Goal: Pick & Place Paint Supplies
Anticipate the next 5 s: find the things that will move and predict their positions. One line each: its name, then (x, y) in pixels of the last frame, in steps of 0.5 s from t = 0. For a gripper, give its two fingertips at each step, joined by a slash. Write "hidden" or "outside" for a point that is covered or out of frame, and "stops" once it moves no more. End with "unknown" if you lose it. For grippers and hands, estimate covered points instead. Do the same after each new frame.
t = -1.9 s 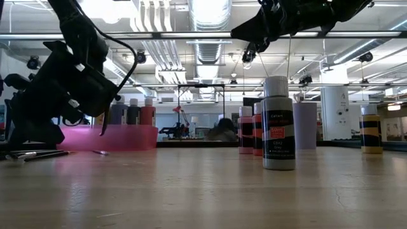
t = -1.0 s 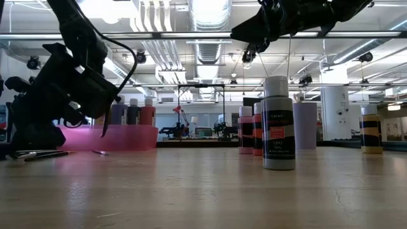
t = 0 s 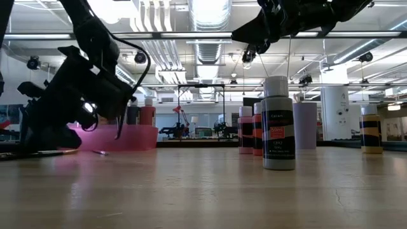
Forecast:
thick black paintbrush with orange bristles: (35, 154) (45, 154) (48, 153) (48, 153) (48, 153) (50, 153) (54, 153) (58, 153) (70, 142) (117, 88) (168, 24)
thin black paintbrush with silver ferrule: (100, 153) (106, 153) (113, 152) stops
long black paintbrush with gold tip: (38, 155) (52, 156) (57, 156) stops
robot's left gripper: (22, 147)/(26, 155) (47, 148)/(52, 155) (61, 127)/(63, 133) (42, 109)/(42, 113) (7, 129)/(5, 133) outside outside outside outside (63, 107)/(64, 107) (159, 53)/(159, 53)
robot's right gripper: (232, 35)/(231, 38) (232, 34)/(231, 39) (232, 34)/(231, 39) (233, 38)/(232, 42) (233, 39)/(232, 41) (234, 37)/(232, 42) (234, 36)/(232, 42) (234, 37)/(232, 42) (233, 38)/(232, 41) (234, 39)/(233, 42) (235, 41)/(234, 46)

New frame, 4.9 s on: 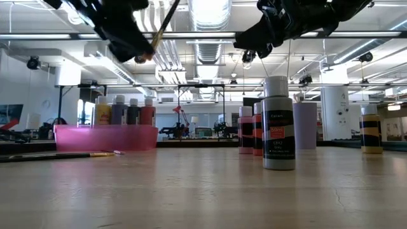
thick black paintbrush with orange bristles: (165, 25) (181, 19) (213, 42) (229, 32) (241, 25) (244, 27) (242, 34) (242, 37) (242, 29) (240, 32) (240, 35)
robot's left gripper: (153, 54)/(152, 53) (173, 65)/(173, 66) (204, 40)/(204, 40) (216, 25)/(216, 26) (226, 12)/(226, 12) (229, 11)/(229, 12) (229, 13)/(228, 14) (229, 14)/(229, 14) (229, 17)/(229, 17) (229, 14)/(229, 15) (231, 17)/(230, 18)
robot's right gripper: (235, 41)/(234, 45) (238, 46)/(236, 52) (249, 36)/(243, 47) (244, 27)/(240, 35) (245, 17)/(240, 29) (236, 19)/(229, 37) (236, 22)/(234, 26) (235, 27)/(234, 30) (233, 12)/(228, 22) (229, 18)/(227, 25) (229, 18)/(225, 31)

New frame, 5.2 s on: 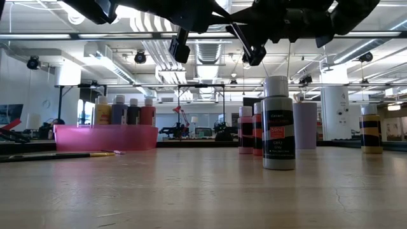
thick black paintbrush with orange bristles: (240, 36) (232, 55) (229, 49) (234, 35) (245, 32) (269, 48) (293, 64) (296, 72) (297, 87) (300, 101) (302, 111)
robot's left gripper: (230, 17)/(230, 18) (231, 16)/(230, 18) (225, 0)/(223, 15) (176, 13)/(182, 23) (165, 42)/(172, 45) (175, 34)/(178, 31) (175, 36)/(177, 33) (175, 37)/(177, 34) (175, 40)/(177, 37) stops
robot's right gripper: (228, 20)/(226, 29) (228, 26)/(227, 26) (228, 25)/(227, 25) outside (252, 7)/(252, 7) (279, 32)/(279, 32) (290, 47)/(290, 47) (292, 57)/(292, 57) (291, 72)/(291, 72) (294, 85)/(294, 85) (296, 95)/(297, 95)

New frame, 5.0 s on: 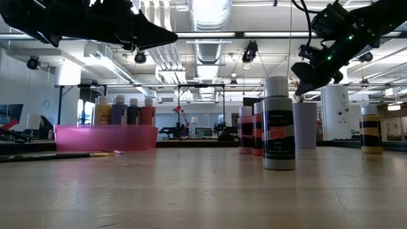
thick black paintbrush with orange bristles: (302, 111) (303, 115) (304, 120) stops
robot's left gripper: (175, 40)/(177, 37) (175, 40)/(177, 37) (175, 40)/(177, 37) (174, 47)/(176, 45) (161, 67)/(162, 67) (132, 88)/(127, 93) (124, 121)/(115, 126) (128, 141)/(117, 145) (125, 149)/(114, 153) (124, 153)/(114, 156) (121, 155)/(119, 155)
robot's right gripper: (296, 95)/(297, 95) (298, 97)/(298, 97) (296, 96)/(300, 96) (276, 53)/(279, 57) (264, 6)/(262, 11) (242, 7)/(241, 9) stops

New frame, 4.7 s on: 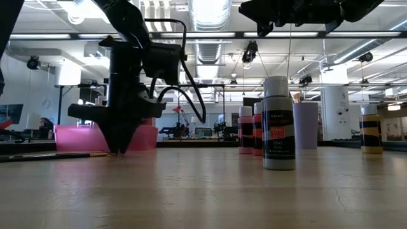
thin black paintbrush with silver ferrule: (113, 152) (108, 152) (112, 146) (132, 129) (167, 97) (192, 67) (189, 63) (188, 63) stops
long black paintbrush with gold tip: (57, 156) (58, 156) (62, 156) (66, 156) stops
robot's left gripper: (122, 154)/(115, 156) (121, 155)/(121, 155) (128, 147)/(128, 147) (148, 127)/(148, 127) (192, 66)/(192, 66) (194, 30)/(194, 30) (180, 25)/(180, 25) stops
robot's right gripper: (240, 7)/(239, 10) (240, 7)/(238, 10) (241, 9)/(238, 13) (241, 12)/(239, 15) (242, 18)/(240, 20) (242, 22)/(239, 26) (221, 36)/(219, 41) (201, 34)/(199, 40) (182, 33)/(181, 39) stops

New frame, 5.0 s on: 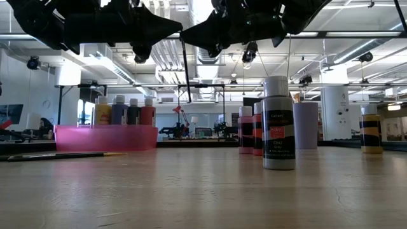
thin black paintbrush with silver ferrule: (185, 65) (182, 66) (181, 66) (192, 64) (234, 52) (286, 46) (294, 75) (298, 92) (300, 106) (301, 111) (301, 116)
robot's left gripper: (181, 27)/(181, 27) (181, 27)/(181, 27) (181, 28)/(181, 27) (182, 26)/(182, 18) (182, 34)/(181, 25) stops
robot's right gripper: (180, 35)/(180, 38) (180, 38)/(180, 38) (180, 38)/(180, 38) (182, 43)/(182, 43) (231, 24)/(231, 24) (283, 27)/(283, 27) (289, 55)/(289, 55) (292, 74)/(292, 74) (295, 89)/(295, 89) (301, 99)/(301, 99) (299, 98)/(303, 98)

